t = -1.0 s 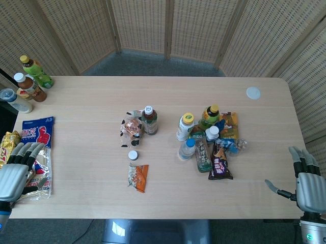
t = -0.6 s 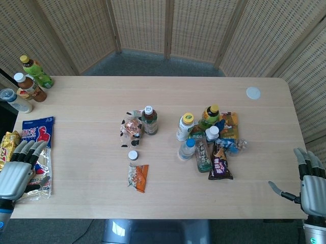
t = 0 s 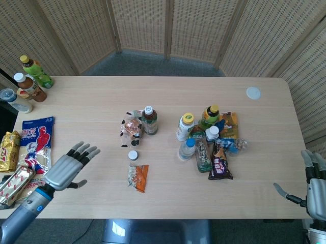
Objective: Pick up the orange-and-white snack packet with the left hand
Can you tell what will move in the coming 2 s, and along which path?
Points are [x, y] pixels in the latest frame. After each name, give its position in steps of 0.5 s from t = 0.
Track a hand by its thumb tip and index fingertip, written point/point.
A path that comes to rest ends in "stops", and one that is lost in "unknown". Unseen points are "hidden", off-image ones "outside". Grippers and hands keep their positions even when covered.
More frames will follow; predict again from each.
orange-and-white snack packet: [138, 177] [138, 177] [138, 177] [136, 177] [127, 155]
left robot hand: [86, 181]/[100, 150] [118, 188]/[137, 163] [131, 189]/[151, 166] [135, 185]/[141, 172] [129, 163]/[127, 152]
right robot hand: [274, 184]/[302, 151] [285, 188]/[318, 157] [287, 189]/[321, 159] [292, 191]/[325, 161] [287, 189]/[320, 159]

